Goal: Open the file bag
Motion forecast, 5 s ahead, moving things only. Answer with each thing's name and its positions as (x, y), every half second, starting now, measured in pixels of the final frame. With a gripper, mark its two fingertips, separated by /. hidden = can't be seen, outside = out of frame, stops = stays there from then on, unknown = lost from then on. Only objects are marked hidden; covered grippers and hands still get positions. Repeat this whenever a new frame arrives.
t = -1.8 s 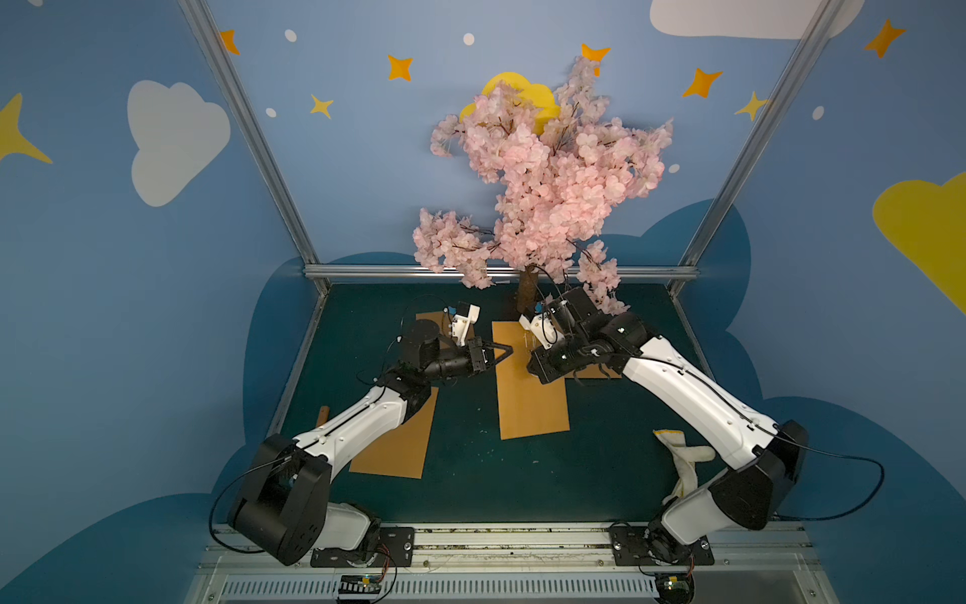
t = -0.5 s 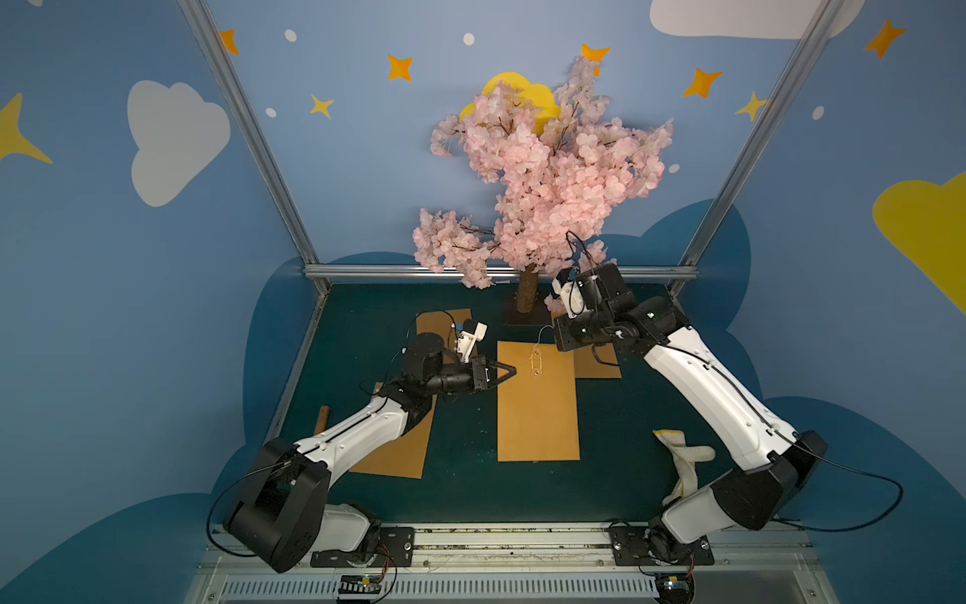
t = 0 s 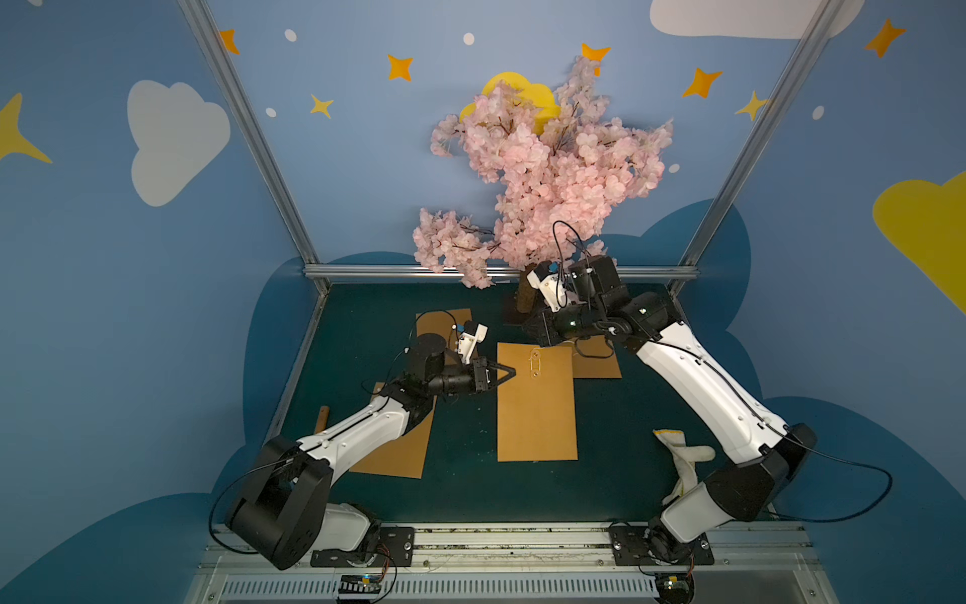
brown string-tie file bag: (536, 402) (536, 399) (536, 397) (536, 399) (536, 399) (536, 399) (534, 395) (533, 373) (529, 363) (524, 353) (521, 376)
robot's left gripper: (514, 373)/(514, 373) (513, 372)/(513, 372) (513, 368)/(513, 368) (513, 369)/(514, 369) (514, 369)/(514, 369) (513, 369)/(513, 369) (513, 369)/(513, 369) (508, 343)/(508, 343) (499, 332)/(499, 332) (496, 330)/(496, 330) (494, 350)/(494, 350)
robot's right gripper: (523, 328)/(523, 328) (549, 335)/(556, 334) (566, 347)/(580, 344) (562, 350)/(572, 348) (562, 353)/(568, 352) (562, 346)/(562, 346) (523, 334)/(523, 334) (517, 365)/(517, 365) (561, 369)/(561, 369) (578, 360)/(578, 360) (590, 338)/(590, 338)

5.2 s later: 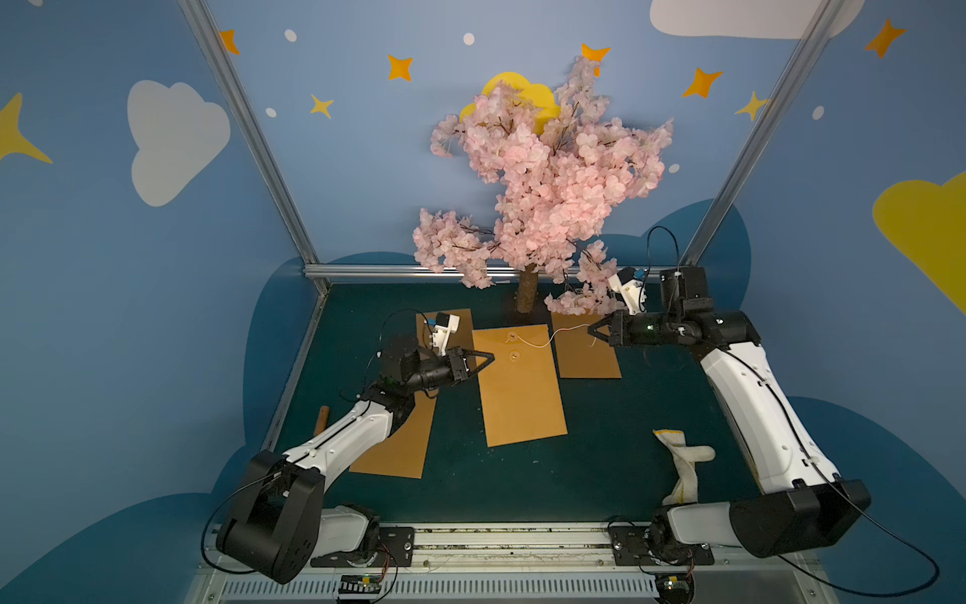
brown string-tie file bag: (519, 385) (517, 396) (517, 400) (523, 396) (523, 393) (523, 393) (527, 399) stops
robot's left gripper: (492, 358)/(493, 358) (494, 369)/(494, 369) (494, 372)/(494, 372) (498, 367)/(498, 367) (499, 365)/(500, 365) (499, 365)/(499, 365) (503, 374)/(503, 374) (502, 379)/(502, 379) (500, 382)/(503, 381) (493, 360)/(496, 359) (497, 350)/(499, 349)
robot's right gripper: (590, 330)/(590, 330) (593, 323)/(593, 323) (585, 338)/(593, 339) (563, 352)/(571, 353) (549, 354)/(558, 356) (544, 347)/(551, 351) (540, 344)/(548, 349) (542, 344)/(545, 346) stops

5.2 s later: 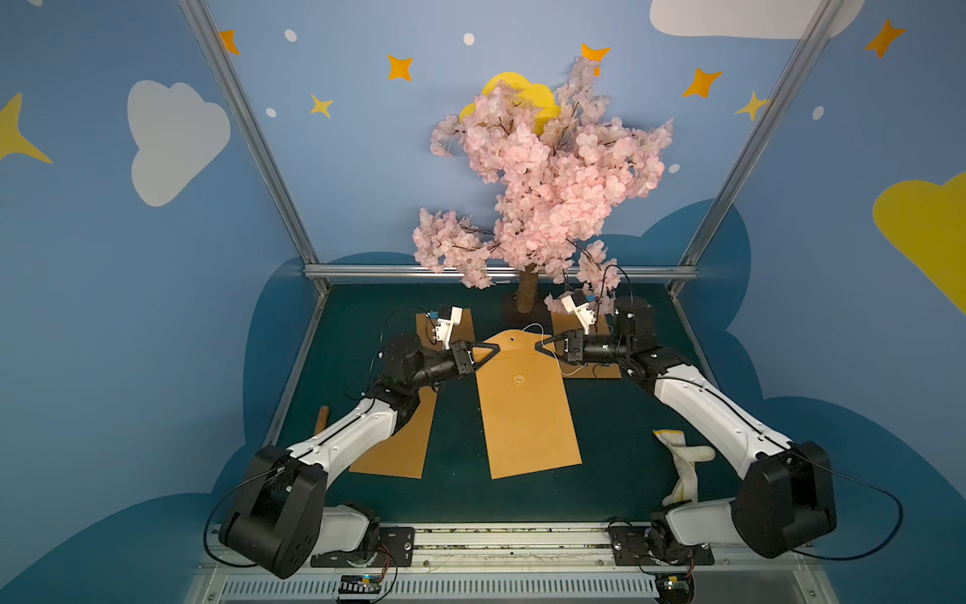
brown string-tie file bag: (527, 403) (521, 398) (516, 394) (520, 400) (530, 405) (537, 407) (537, 393) (532, 374) (526, 370) stops
robot's left gripper: (498, 348)/(498, 348) (495, 344)/(495, 344) (488, 339)/(488, 339) (485, 351)/(491, 347) (475, 354)/(484, 352) (467, 353)/(476, 351) (466, 355)/(476, 352) (466, 356)/(476, 353) (465, 354)/(475, 352) (462, 357)/(472, 354) (450, 369)/(463, 365)
robot's right gripper: (536, 347)/(536, 347) (533, 350)/(537, 352) (535, 367)/(536, 368) (542, 370)/(542, 370) (554, 376)/(554, 376) (556, 383)/(556, 383) (557, 372)/(557, 372) (550, 353)/(550, 353) (541, 348)/(544, 351) (542, 348)/(549, 357) (551, 342)/(561, 351)

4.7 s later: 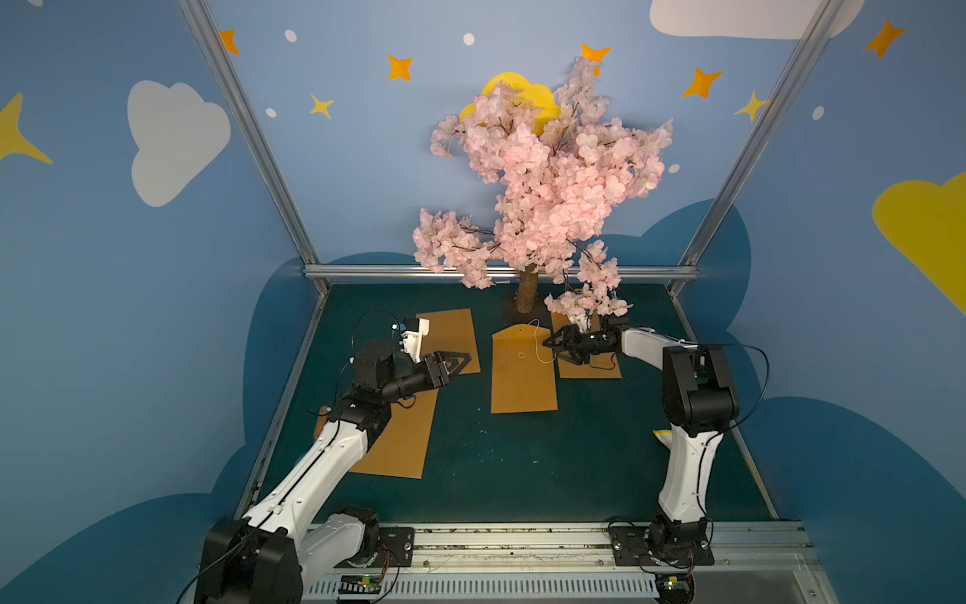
robot's left gripper: (458, 360)/(469, 357) (433, 373)/(450, 366) (383, 404)/(405, 389) (356, 414)/(378, 396) (360, 416)/(381, 398) (361, 417)/(383, 399) (362, 417)/(383, 399) (362, 417)/(382, 400) (362, 417)/(381, 401) (362, 416)/(384, 398) (378, 372)/(398, 354)
robot's right gripper: (544, 344)/(553, 353) (555, 353)/(567, 362) (525, 391)/(541, 394) (482, 399)/(499, 401) (448, 405)/(465, 408) (434, 404)/(451, 407) (422, 404)/(439, 407) (417, 404)/(433, 407) (411, 401)/(424, 406) (413, 408)/(414, 408) (419, 404)/(419, 404)

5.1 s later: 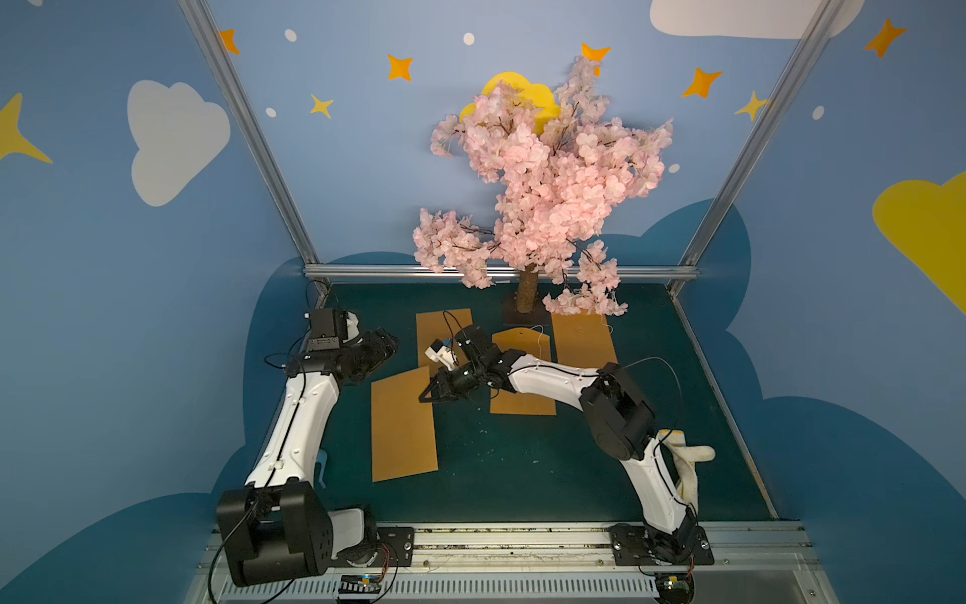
brown string-tie file bag: (403, 424) (444, 415) (469, 409) (480, 377) (480, 360) (477, 354) (474, 353) (459, 348) stops
robot's left gripper: (378, 360)/(399, 342) (398, 361)/(417, 345) (416, 362)/(436, 351) (428, 378)/(446, 367) (444, 349)/(453, 340) (450, 337)/(450, 337) (438, 333)/(438, 333) (428, 334)/(428, 334) (420, 328)/(420, 328) (419, 330)/(419, 329) (414, 350)/(423, 338)
robot's right gripper: (421, 399)/(421, 399) (455, 393)/(455, 393) (478, 388)/(478, 388) (497, 353)/(497, 353) (501, 341)/(502, 341) (501, 332)/(504, 331) (501, 348)/(509, 348) (503, 362)/(509, 364) (499, 360)/(505, 363) (489, 368)/(491, 369) (488, 362)/(488, 363)

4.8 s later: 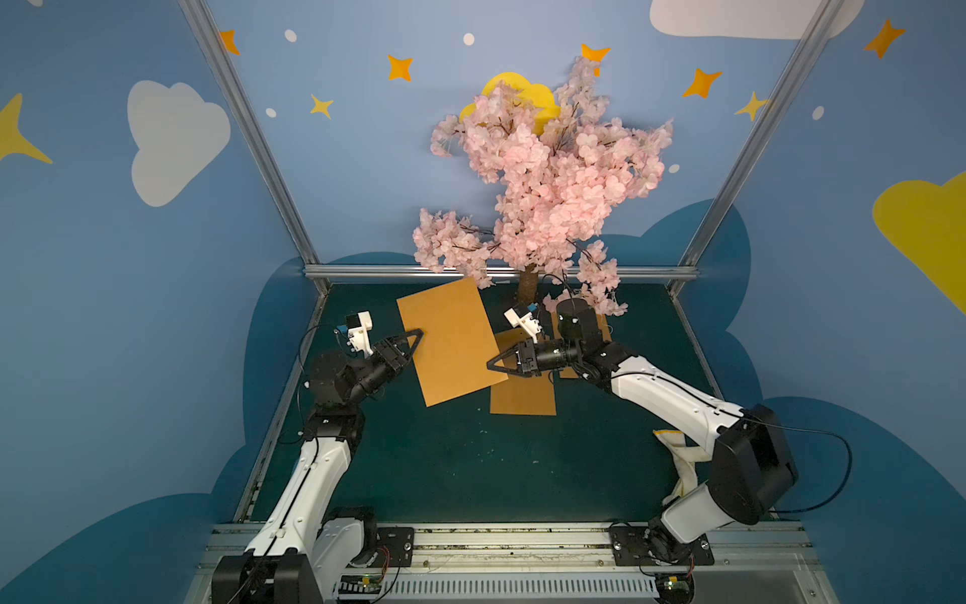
brown string-tie file bag: (451, 341) (460, 352) (462, 359) (461, 364) (469, 363) (475, 360) (481, 362) (488, 366) (495, 368) stops
robot's left gripper: (419, 337)/(422, 332) (394, 346)/(411, 330) (416, 326)/(447, 312) (427, 330)/(457, 321) (437, 331)/(451, 327) (445, 327)/(445, 327) (423, 327)/(423, 327) (447, 333)/(447, 333) (458, 336)/(458, 335) (467, 336)/(467, 336) (469, 338)/(470, 336)
robot's right gripper: (488, 366)/(488, 366) (493, 365)/(494, 365) (491, 394)/(492, 394) (485, 389)/(486, 389) (487, 385)/(487, 385) (478, 392)/(490, 381) (504, 388)/(521, 378) (515, 355)/(530, 351) (524, 337)/(534, 338) (519, 337)/(523, 339) (522, 339)/(522, 339)

